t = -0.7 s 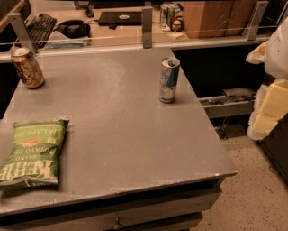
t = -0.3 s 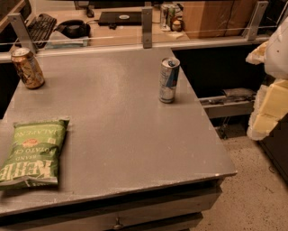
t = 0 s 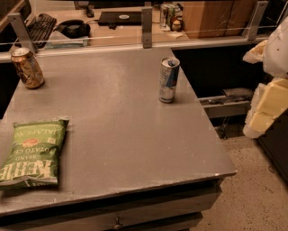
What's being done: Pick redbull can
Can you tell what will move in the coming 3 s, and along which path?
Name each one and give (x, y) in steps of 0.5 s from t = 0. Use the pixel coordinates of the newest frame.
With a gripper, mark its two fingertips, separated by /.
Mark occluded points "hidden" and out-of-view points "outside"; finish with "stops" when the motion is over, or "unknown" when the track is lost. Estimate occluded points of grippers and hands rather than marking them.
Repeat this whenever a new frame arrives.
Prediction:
blue and silver Red Bull can: (169, 80) (169, 80) (169, 80) (169, 80) (169, 80) (168, 75) (163, 61)
robot gripper: (249, 134)/(244, 59) (218, 117)/(222, 54) (194, 102)/(204, 49) (173, 90)/(188, 45) (162, 83)/(175, 51) (155, 75)/(165, 54) (150, 59)/(155, 44)

